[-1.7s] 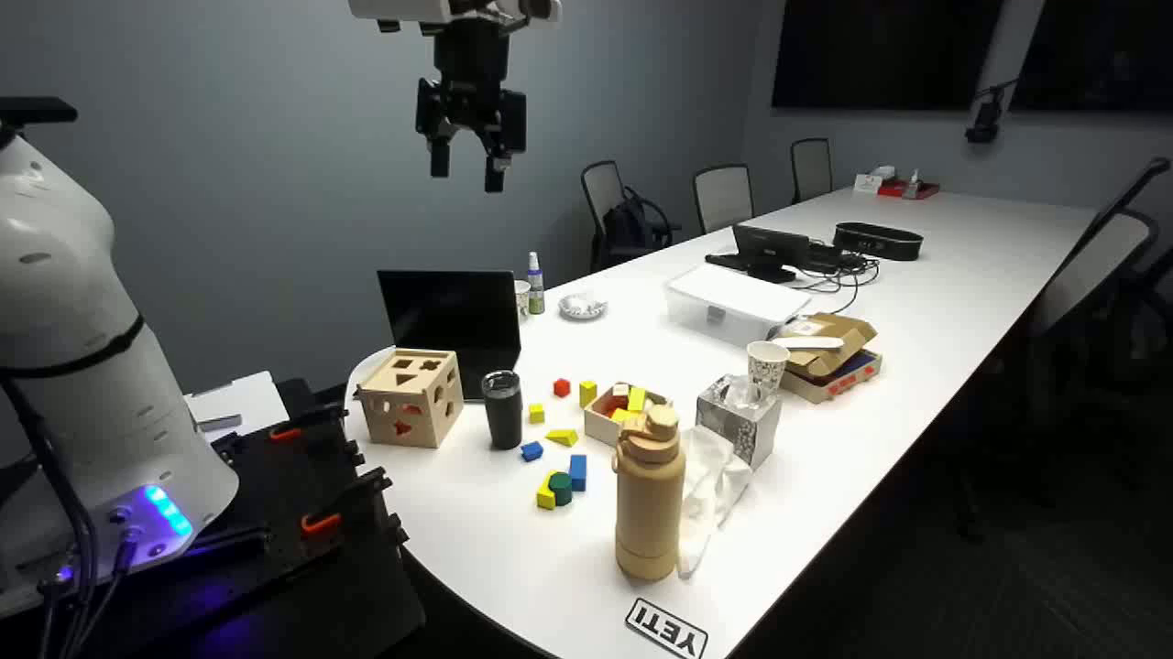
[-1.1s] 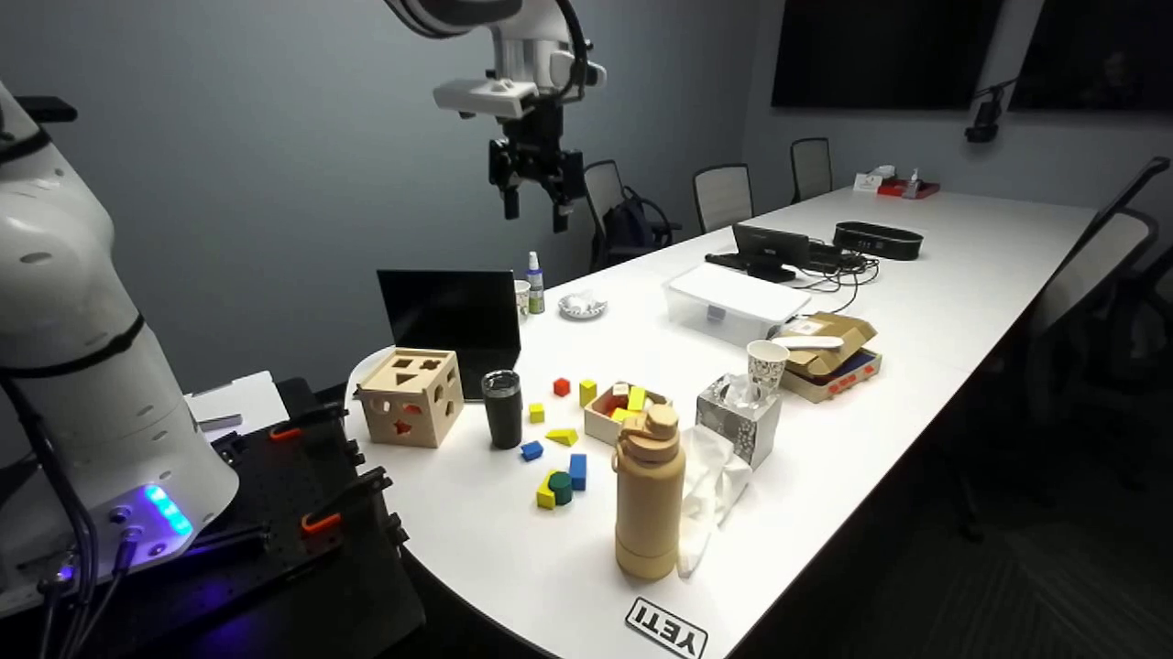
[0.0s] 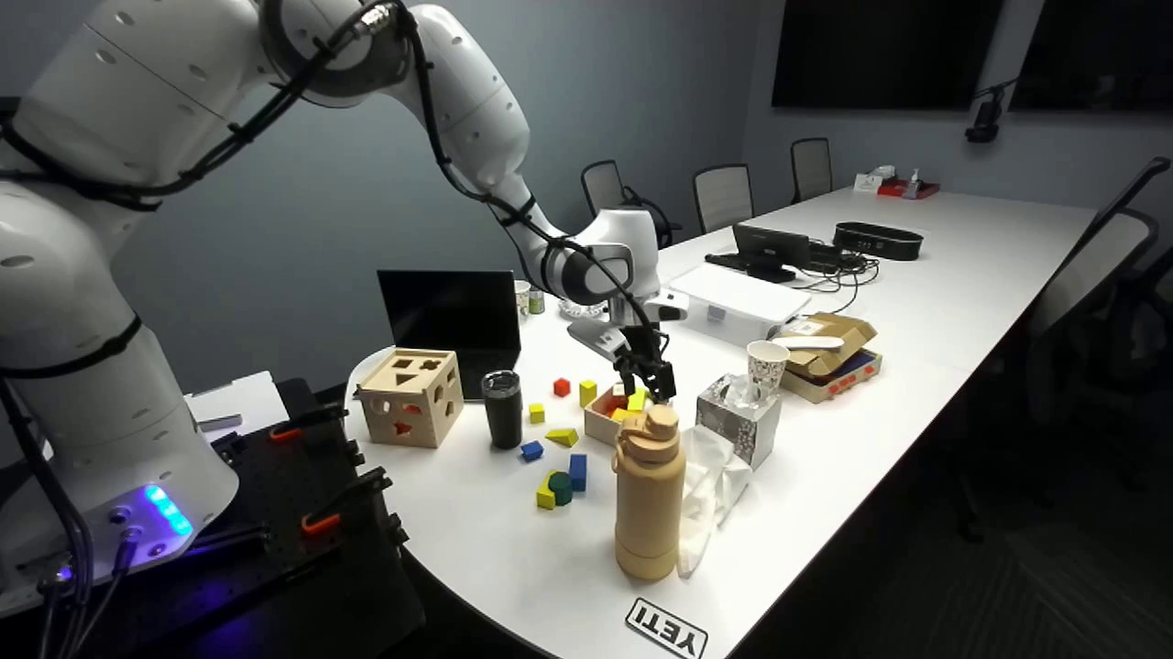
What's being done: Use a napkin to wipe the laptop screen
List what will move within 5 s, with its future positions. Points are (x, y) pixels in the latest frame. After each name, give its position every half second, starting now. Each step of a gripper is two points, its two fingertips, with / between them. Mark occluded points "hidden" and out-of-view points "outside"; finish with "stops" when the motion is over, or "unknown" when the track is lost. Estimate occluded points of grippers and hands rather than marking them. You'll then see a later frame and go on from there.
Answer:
white paper napkin: hidden hidden hidden hidden hidden hidden (627, 341) (560, 325) (494, 309) (442, 301) (430, 306)
gripper: (661, 413)/(631, 394) (685, 439)/(658, 419) (668, 468)/(643, 446) (662, 468)/(649, 457) (653, 468)/(652, 467) (650, 420)/(649, 419) (622, 325)/(622, 325) (565, 281)/(564, 280) (493, 279)/(493, 278) (443, 287)/(443, 286) (436, 292)/(436, 292)

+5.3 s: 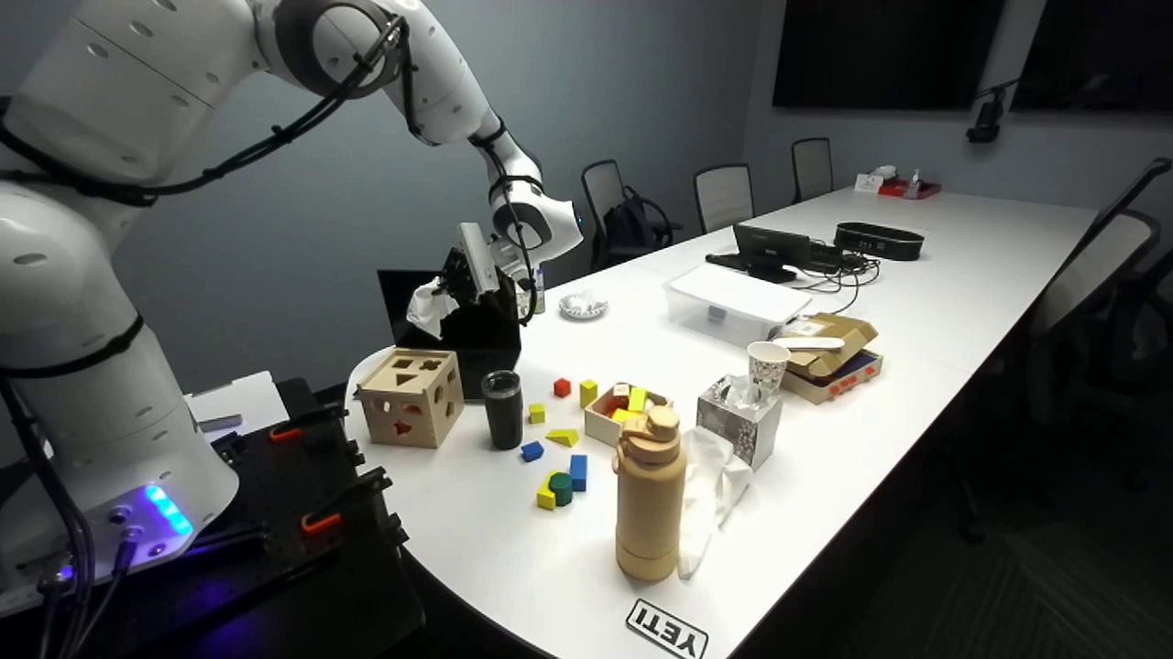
white paper napkin: (431, 306) (400, 307) (389, 309) (398, 305) (416, 300) (436, 299) (458, 302) (480, 305) (479, 311) (467, 318) (452, 322)
gripper: (436, 294)/(435, 294) (407, 297)/(406, 297) (391, 300)/(391, 300) (403, 294)/(402, 293) (424, 289)/(424, 288) (445, 288)/(445, 288) (468, 284)/(467, 284) (486, 290)/(485, 289) (494, 295)/(493, 295) (478, 310)/(477, 309) (455, 310)/(455, 309)

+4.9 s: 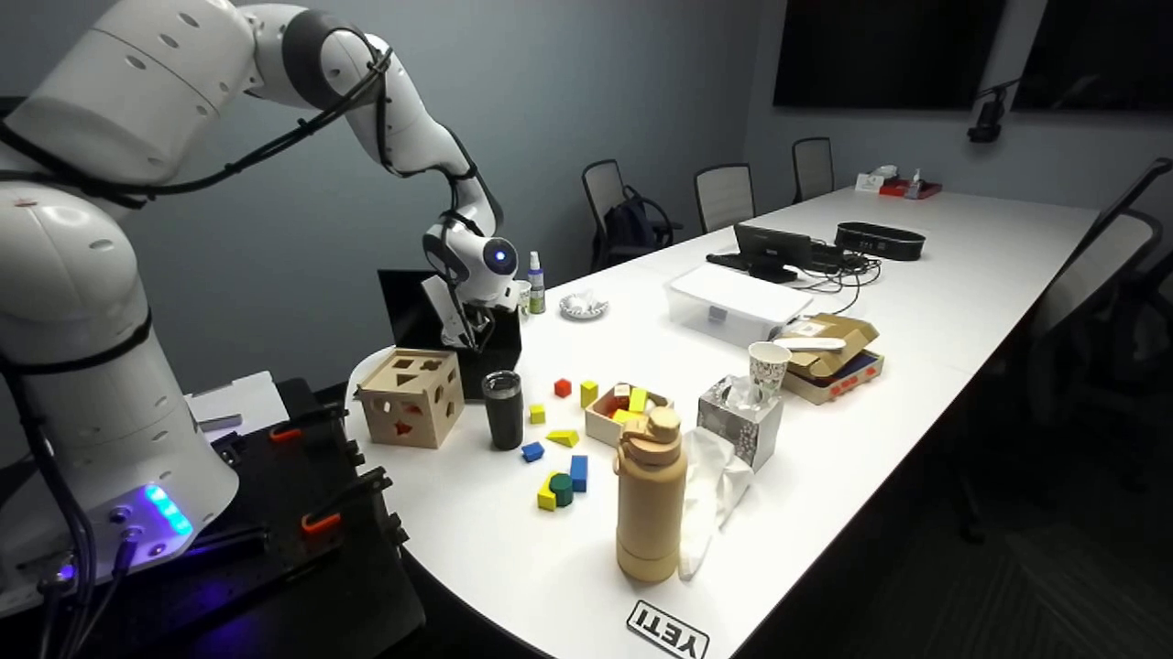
white paper napkin: (458, 324) (433, 318) (408, 312) (386, 306) (397, 317) (413, 326) (434, 329) (457, 331) (477, 330) (492, 322) (506, 313)
gripper: (461, 314)/(461, 314) (428, 294)/(427, 294) (388, 280)/(387, 280) (390, 290)/(390, 289) (401, 303)/(401, 303) (420, 314)/(420, 314) (450, 319)/(449, 319) (473, 325)/(473, 325) (492, 322)/(492, 321) (498, 311)/(498, 311) (497, 289)/(497, 288)

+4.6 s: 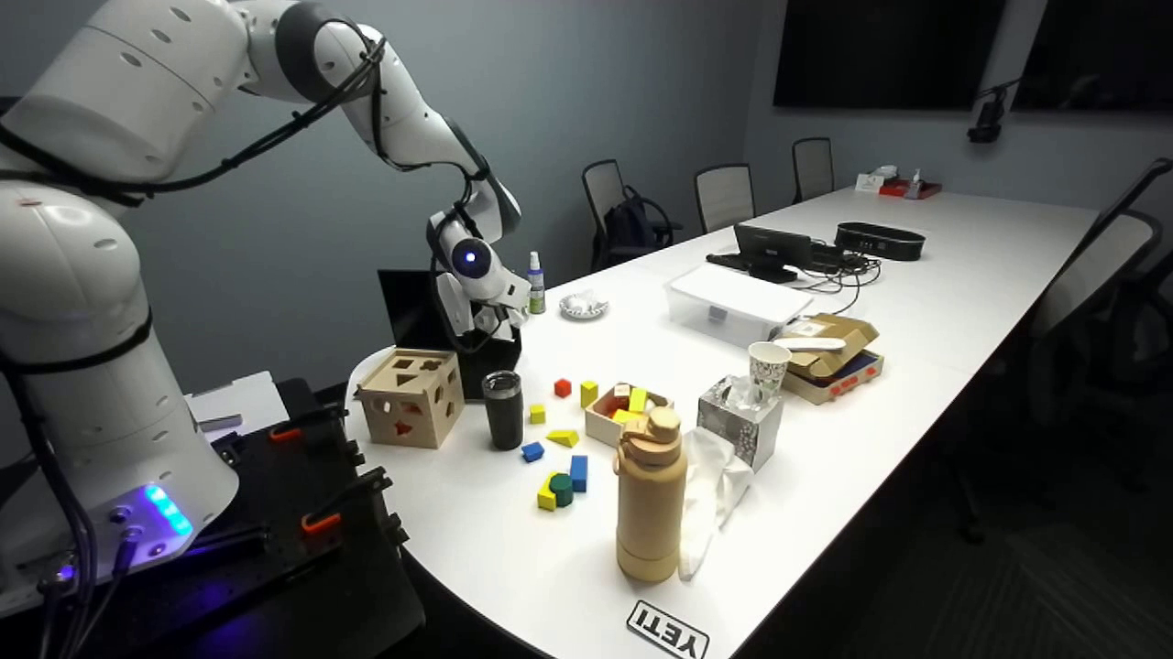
white paper napkin: (495, 320) (509, 311) (522, 301) (545, 307) (575, 360) (601, 414) (614, 422) (631, 424) (641, 458) (643, 469) (643, 469)
gripper: (499, 307)/(498, 307) (497, 284)/(497, 283) (512, 281)/(512, 281) (537, 292)/(537, 291) (563, 333)/(563, 332) (588, 395)/(588, 395) (604, 402)/(604, 402) (622, 402)/(622, 402) (635, 411)/(633, 406) (613, 404)/(601, 387) (524, 391)/(510, 365)

